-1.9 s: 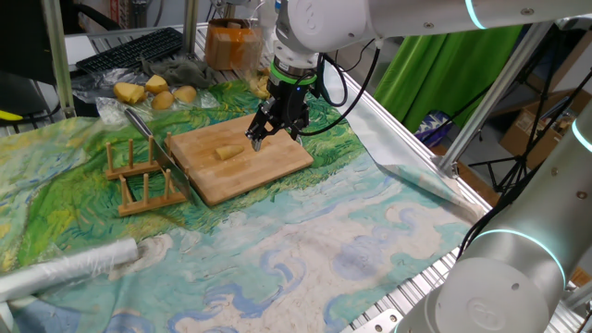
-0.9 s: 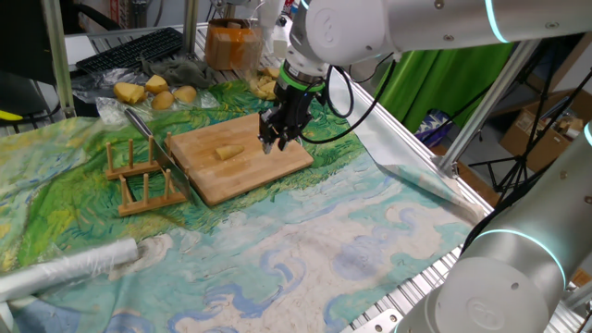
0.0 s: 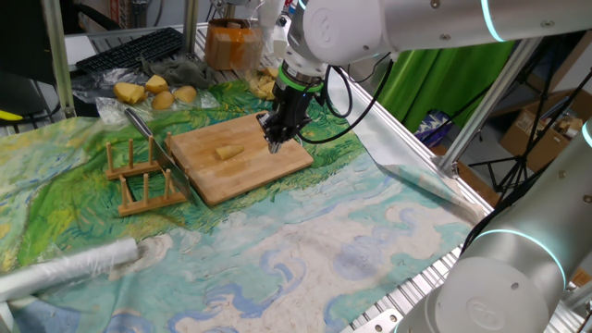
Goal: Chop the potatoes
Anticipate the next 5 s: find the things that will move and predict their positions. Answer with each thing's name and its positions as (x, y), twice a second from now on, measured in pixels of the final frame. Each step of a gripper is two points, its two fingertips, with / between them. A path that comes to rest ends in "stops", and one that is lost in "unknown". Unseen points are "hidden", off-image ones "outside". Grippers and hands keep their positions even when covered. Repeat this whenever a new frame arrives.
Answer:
gripper: (271, 151)/(271, 151) (271, 151)/(271, 151) (271, 151)/(271, 151) (271, 151)/(271, 151) (271, 151)/(271, 151) (260, 149)/(260, 149) (231, 141)/(231, 141) (217, 133)/(217, 133) stops

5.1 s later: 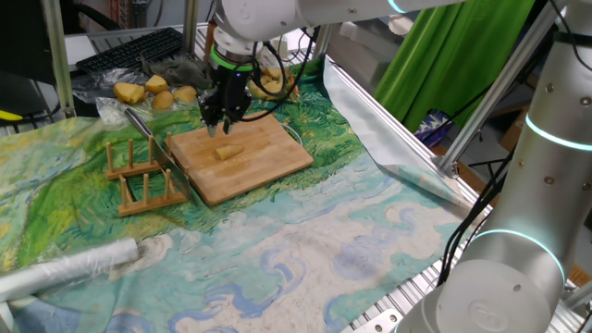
gripper: (212, 134)/(221, 132) (179, 129)/(195, 127) (161, 133)/(178, 130) (156, 142)/(172, 139) (156, 149)/(172, 145) (157, 156)/(173, 152) stops

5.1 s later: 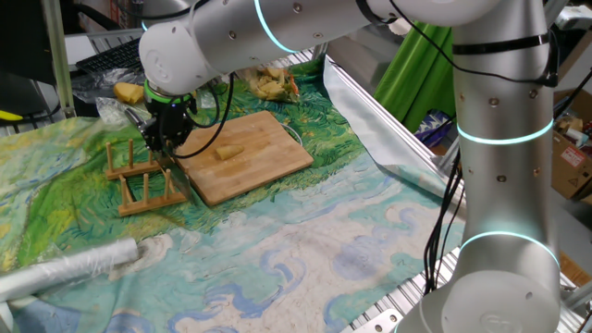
steel cleaver: (165, 159) (165, 159) (164, 159) (163, 160) (162, 160) (162, 160) (166, 156) (176, 141) (183, 128) (189, 119) (202, 114)
gripper: (161, 156)/(169, 154) (160, 159)/(168, 157) (159, 164)/(167, 162) (157, 167)/(165, 165) (159, 167)/(164, 165) (161, 165)/(161, 165) (164, 161)/(165, 161) (174, 148)/(174, 148) (180, 135)/(180, 135) (185, 125)/(185, 124) (197, 120)/(197, 120)

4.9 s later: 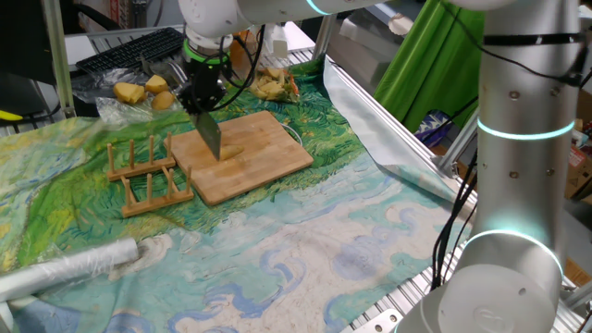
steel cleaver: (200, 114) (212, 113) (216, 118) (218, 128) (223, 130) (224, 131) (226, 133) (226, 133) (225, 132) (225, 133) (223, 138)
gripper: (194, 121)/(194, 121) (206, 121)/(207, 121) (212, 125)/(212, 125) (213, 134)/(213, 133) (218, 135)/(218, 135) (220, 137)/(221, 137) (220, 137)/(221, 137) (219, 137)/(219, 137) (219, 138)/(219, 137) (219, 138)/(219, 137) (215, 145)/(216, 145)

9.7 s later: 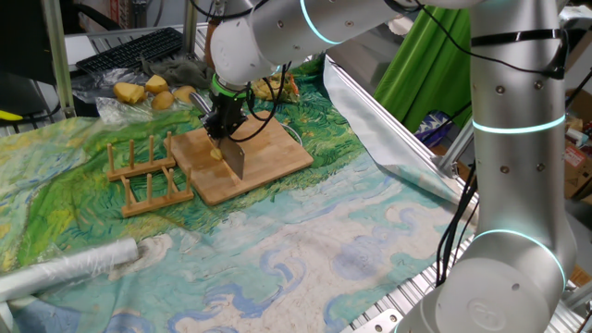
gripper: (216, 144)/(216, 144) (219, 140)/(220, 140) (221, 137)/(222, 136) (222, 137)/(223, 136) (223, 137)/(223, 137) (220, 143)/(220, 143) (220, 143)/(220, 143) (217, 141)/(218, 141) (218, 141)/(219, 141) (220, 136)/(221, 136) (223, 134)/(224, 134)

